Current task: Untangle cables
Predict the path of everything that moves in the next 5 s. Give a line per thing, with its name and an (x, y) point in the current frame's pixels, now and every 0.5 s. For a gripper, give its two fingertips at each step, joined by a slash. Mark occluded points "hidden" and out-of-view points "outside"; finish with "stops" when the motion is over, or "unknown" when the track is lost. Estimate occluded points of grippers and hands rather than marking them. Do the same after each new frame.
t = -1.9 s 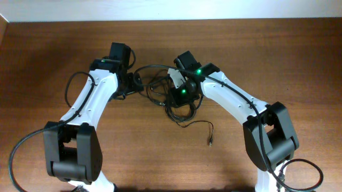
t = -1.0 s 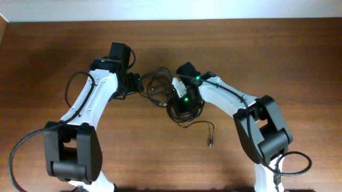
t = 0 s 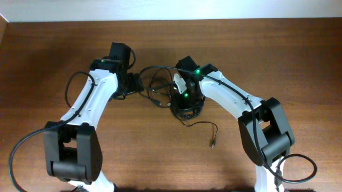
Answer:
thin black cable: (185, 109) (185, 109) (185, 109) (183, 109) (183, 109) (180, 112) (179, 110) (177, 109) (176, 107) (175, 104) (175, 103)
black USB cable: (178, 102) (178, 102) (178, 102) (177, 102) (177, 103) (176, 105) (174, 102) (173, 99) (173, 97) stops
robot's left gripper: (112, 96)/(136, 88) (112, 96)/(136, 88) (112, 96)/(136, 88) (112, 96)/(136, 88) (112, 96)/(136, 88) (113, 95)/(137, 87) (130, 103)/(131, 102) (120, 100)/(123, 98) (142, 94)/(147, 91) (163, 92)/(168, 87) (166, 96)/(168, 93)
robot's right gripper: (176, 112)/(179, 112) (173, 109)/(180, 108) (172, 108)/(179, 108) (169, 110)/(176, 109) (174, 111)/(174, 111) (172, 110)/(176, 111) (175, 112)/(180, 113) (175, 119)/(175, 119) (171, 103)/(171, 103) stops

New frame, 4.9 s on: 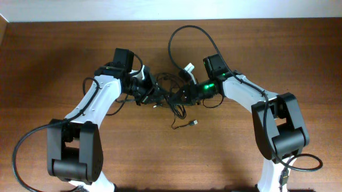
thin black cable: (175, 103) (175, 103) (171, 106) (162, 108) (164, 109) (167, 112) (170, 115) (170, 115) (175, 113) (157, 97) (150, 99)
black USB cable: (174, 95) (174, 93) (175, 93) (174, 97) (170, 98) (173, 100) (176, 102) (176, 102) (182, 105) (189, 104) (190, 106)
black USB cable: (167, 89) (169, 87) (169, 86) (169, 91) (167, 92) (169, 93) (172, 94) (172, 95) (176, 97) (182, 94) (182, 95)
robot's left gripper: (165, 96)/(167, 93) (166, 94)/(166, 94) (152, 93)/(152, 93) (130, 101)/(130, 101) (139, 98)/(139, 98) (154, 96)/(154, 96) (152, 103)/(152, 103) (152, 103)/(152, 103) (150, 103)/(150, 103) (109, 64)/(109, 64) (97, 83)/(97, 83)
robot's right gripper: (170, 102)/(170, 102) (175, 100)/(175, 100) (186, 107)/(186, 107) (199, 108)/(203, 108) (181, 106)/(187, 107) (167, 91)/(174, 96) (160, 87)/(168, 94) (152, 92)/(153, 94) (194, 113)/(194, 113) (214, 110)/(214, 110) (213, 110)/(215, 110)

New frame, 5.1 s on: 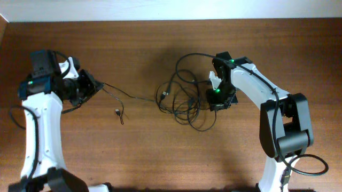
thin black cable: (151, 101) (155, 103) (159, 108) (158, 105) (157, 103) (157, 101) (160, 107) (163, 113) stops
black USB cable: (189, 107) (189, 107) (189, 106) (188, 96) (187, 87) (189, 82) (190, 91) (194, 104) (192, 105) stops
black USB cable: (181, 96) (181, 97) (181, 97) (180, 93) (179, 89) (177, 86) (182, 95) (188, 102) (187, 103) (186, 102) (184, 101)
robot's left gripper: (99, 88)/(103, 84) (103, 87)/(124, 76) (162, 92)/(174, 93) (171, 97)/(180, 98) (170, 99)/(170, 99) (168, 98)/(169, 98) (167, 95)/(169, 95) (155, 85)/(159, 85) (153, 88)/(160, 88) (153, 88)/(160, 88) (155, 87)/(163, 87)
robot's right gripper: (211, 110)/(215, 110) (191, 93)/(201, 93) (200, 116)/(210, 117) (206, 115)/(217, 116) (190, 98)/(190, 98) (198, 53)/(198, 53) (205, 67)/(205, 67) (205, 98)/(205, 98) (200, 104)/(200, 104) (191, 103)/(204, 101) (200, 116)/(207, 117)

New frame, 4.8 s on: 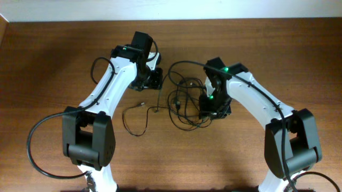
thin black cable: (162, 114) (162, 114) (160, 111) (156, 105) (156, 102) (162, 104) (168, 105) (172, 106) stops
black USB cable: (190, 105) (190, 105) (187, 101) (181, 89) (186, 84) (198, 90) (210, 97) (216, 102) stops
black USB cable: (184, 101) (184, 101) (180, 97) (172, 92) (173, 91) (186, 92) (199, 94) (205, 95) stops
robot's left gripper: (153, 86)/(161, 86) (157, 90)/(164, 90) (172, 102)/(172, 102) (171, 101)/(172, 101) (170, 100)/(172, 100) (169, 98)/(170, 98) (153, 74)/(156, 73) (191, 98)/(193, 98) (200, 94)/(215, 99) (215, 90)/(224, 91) (207, 90)/(217, 91)
robot's right gripper: (200, 118)/(209, 119) (199, 118)/(206, 119) (192, 112)/(193, 112) (190, 78)/(190, 78) (240, 28)/(240, 28) (245, 56)/(245, 56) (250, 76)/(250, 76) (245, 93)/(245, 93) (250, 90)/(250, 90) (253, 89)/(253, 89) (253, 89)/(253, 89)

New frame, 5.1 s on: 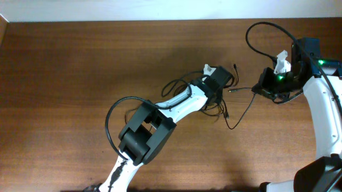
thin black cable: (174, 106) (174, 106) (174, 106) (162, 109) (150, 111) (143, 113) (144, 115) (144, 115) (145, 113) (146, 110) (151, 108)
black USB cable: (218, 103) (218, 103) (218, 103) (217, 101) (217, 99) (216, 100) (216, 110) (224, 116) (227, 116) (227, 112) (231, 108)
black USB cable: (207, 96) (205, 95) (205, 95) (185, 93) (165, 91) (153, 90) (158, 94) (158, 94) (160, 92) (162, 88) (167, 87)
robot's left gripper: (205, 91)/(216, 92) (202, 91)/(210, 92) (199, 95)/(209, 98) (190, 82)/(190, 82) (120, 64)/(120, 64) (119, 76)/(119, 76) (133, 82)/(133, 82) stops
robot's right gripper: (253, 89)/(253, 89) (253, 91)/(253, 91) (253, 91)/(253, 91) (253, 91)/(253, 91) (274, 95)/(274, 95) (288, 98)/(289, 98) (249, 99)/(274, 109) (205, 91)/(225, 85) (178, 95)/(195, 87) (184, 87)/(184, 87) (183, 64)/(183, 64)

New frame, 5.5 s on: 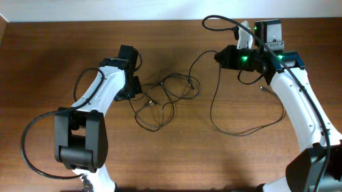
black USB cable: (236, 105) (241, 110) (247, 116) (249, 119) (251, 116) (260, 109) (273, 111) stops
black USB cable: (172, 88) (172, 88) (172, 88) (172, 88) (173, 87) (173, 87) (173, 87) (176, 87) (178, 86) stops
robot's left gripper: (128, 96)/(128, 96) (128, 95)/(128, 95) (128, 95)/(128, 95) (128, 94)/(129, 94) (129, 94)/(130, 94) (129, 96)/(130, 96) (129, 96)/(130, 96) (137, 92)/(137, 92) (141, 89)/(142, 89) (138, 92)/(151, 87) (136, 93)/(143, 91)
robot's right gripper: (216, 57)/(216, 57) (246, 53)/(246, 53) (283, 103)/(283, 103) (269, 122)/(283, 133) (276, 115)/(276, 116) (287, 103)/(287, 103) (300, 99)/(312, 120) (243, 96)/(261, 110) (239, 97)/(258, 110) stops

